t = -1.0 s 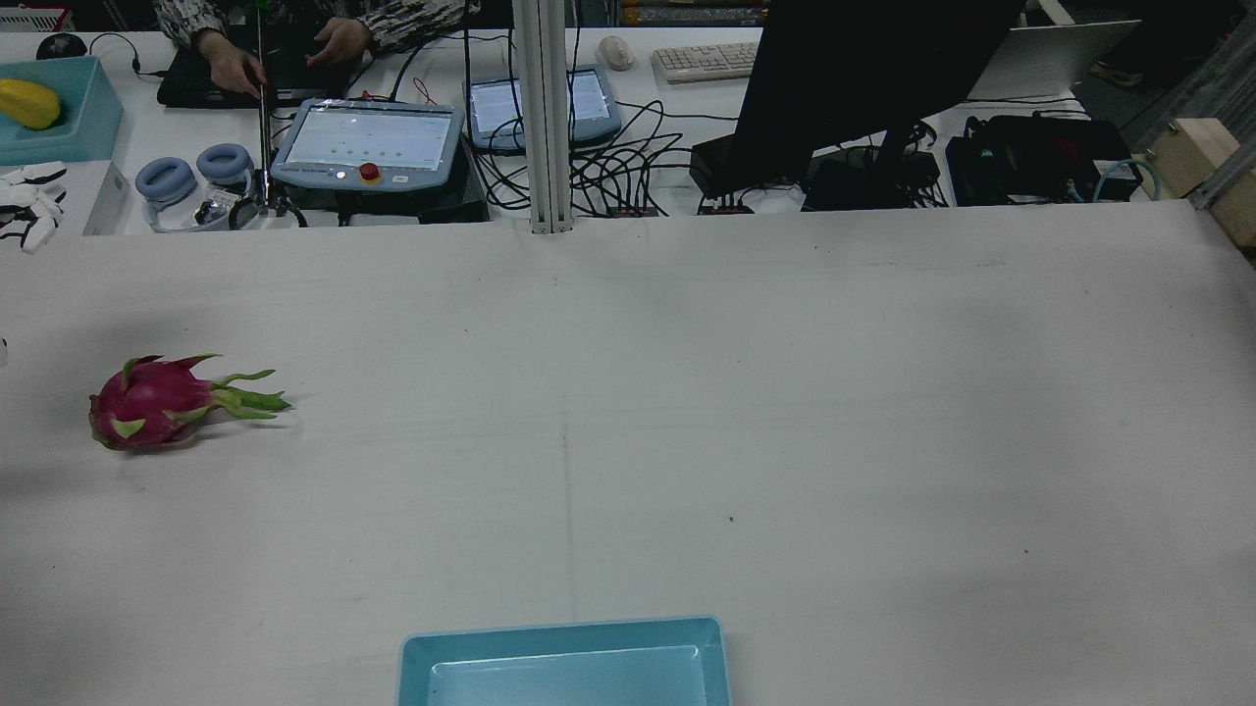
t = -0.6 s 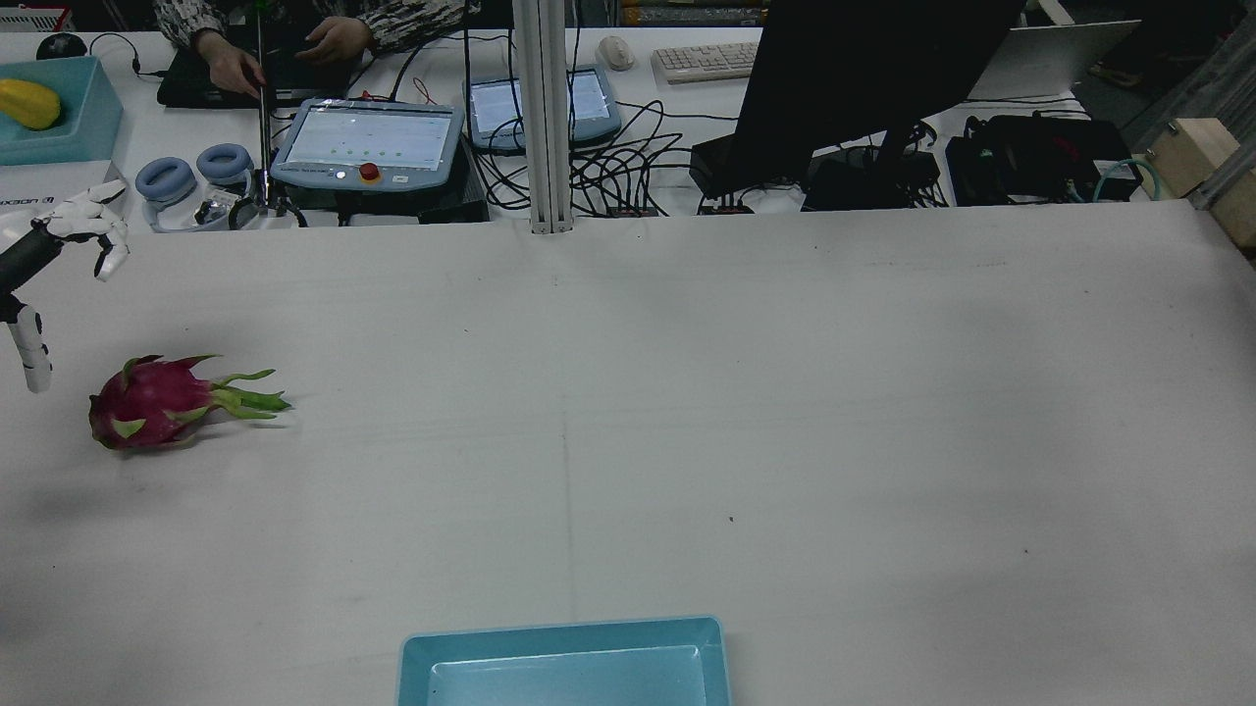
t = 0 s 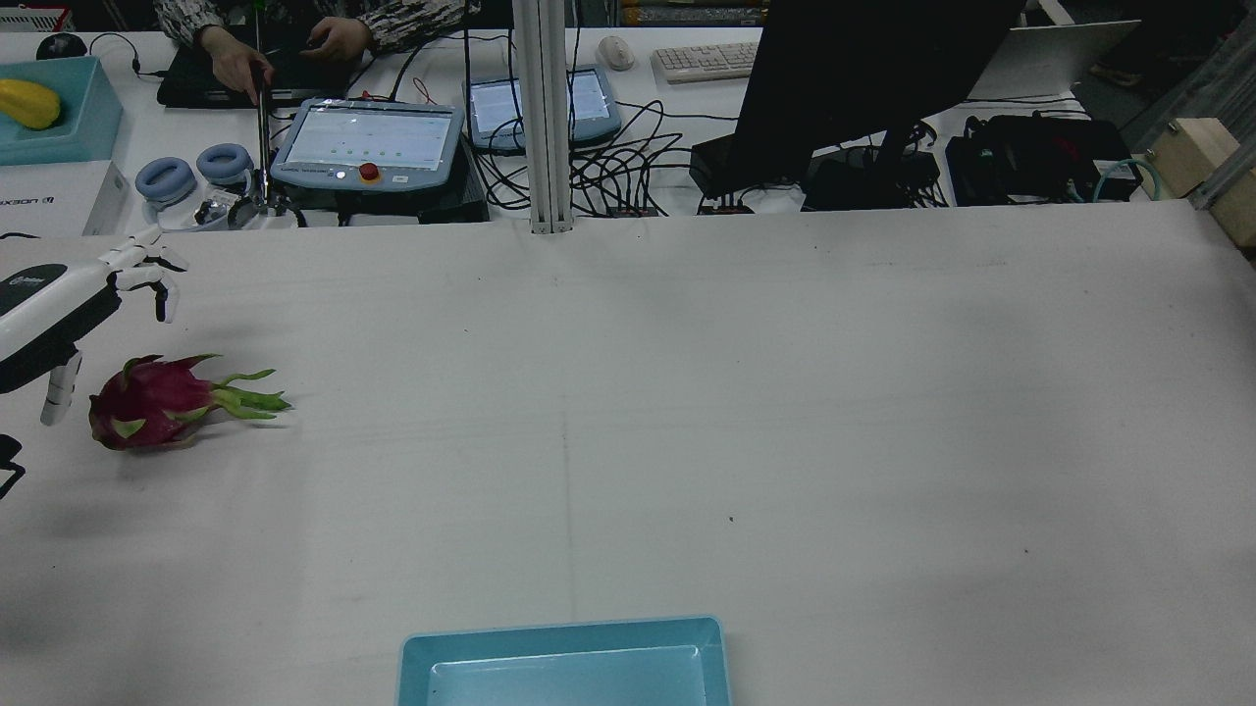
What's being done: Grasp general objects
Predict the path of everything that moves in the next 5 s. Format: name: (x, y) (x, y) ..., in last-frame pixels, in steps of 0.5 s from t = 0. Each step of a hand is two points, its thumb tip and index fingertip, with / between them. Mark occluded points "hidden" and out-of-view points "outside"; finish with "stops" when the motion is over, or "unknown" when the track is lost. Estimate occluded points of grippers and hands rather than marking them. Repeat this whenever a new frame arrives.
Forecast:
pink dragon fruit: (169, 402) (169, 402) (169, 402) (169, 402) (167, 405) (167, 407) (167, 411) (167, 411) (175, 401) (226, 418) (316, 454)
long metal rod: (263, 110) (261, 103) (67, 41) (54, 42) (52, 40) (52, 40) (61, 44) (52, 42) stops
five-fingered robot hand: (49, 422)/(169, 320) (46, 423)/(181, 315) (90, 449)/(251, 312) (91, 459)/(255, 321) (89, 474)/(252, 340) (90, 475)/(248, 349) (98, 468)/(228, 376) (99, 469)/(219, 382) (105, 465)/(224, 372) (154, 476)/(276, 384) (235, 510)/(360, 421)
human hand on the left: (269, 75)/(255, 100) (271, 73)/(255, 98) (77, 38)/(45, 55) (46, 48)/(11, 60) (43, 43)/(6, 56) (73, 39)/(37, 52) (265, 25)/(244, 35) outside outside outside outside

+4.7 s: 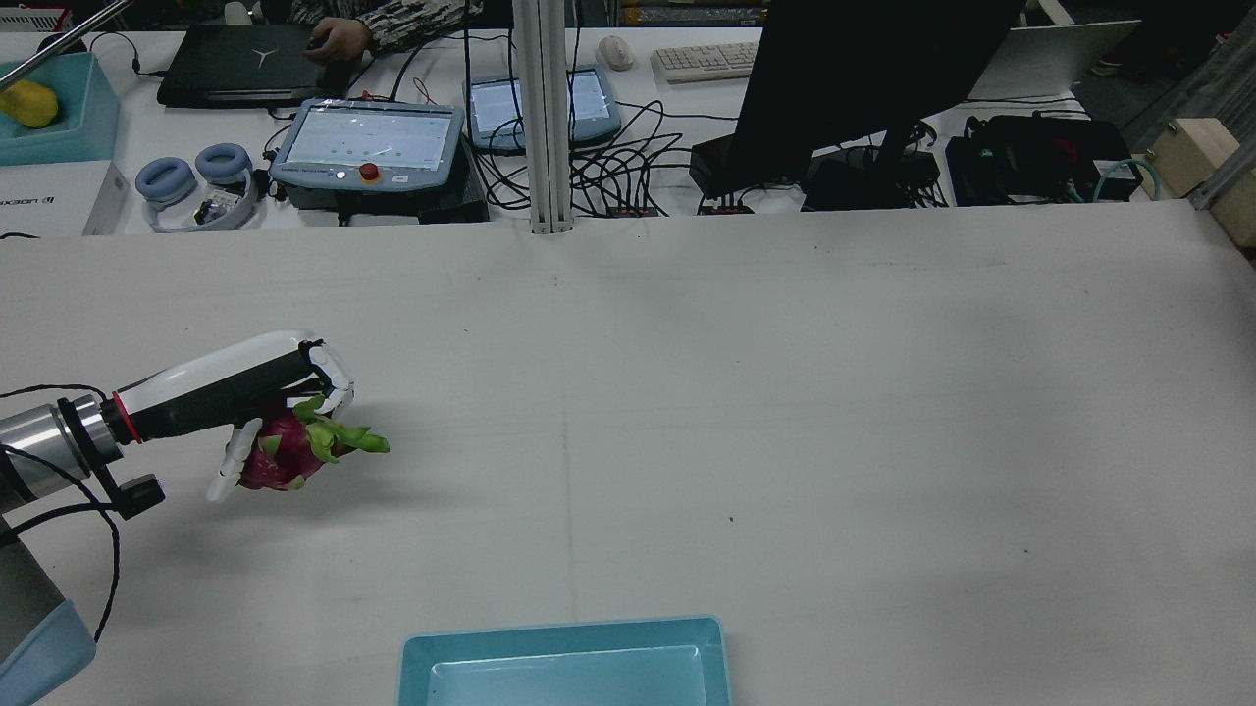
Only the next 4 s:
pink dragon fruit: (294, 443) (335, 464) (534, 659) (577, 694) hidden hidden hidden hidden hidden
five-fingered robot hand: (214, 498)/(337, 410) (253, 520)/(378, 430) (450, 691)/(590, 645) (504, 704)/(644, 702) (535, 704)/(681, 704) (525, 704)/(660, 704) (381, 590)/(493, 563) (226, 464)/(315, 407) (71, 337)/(137, 251)

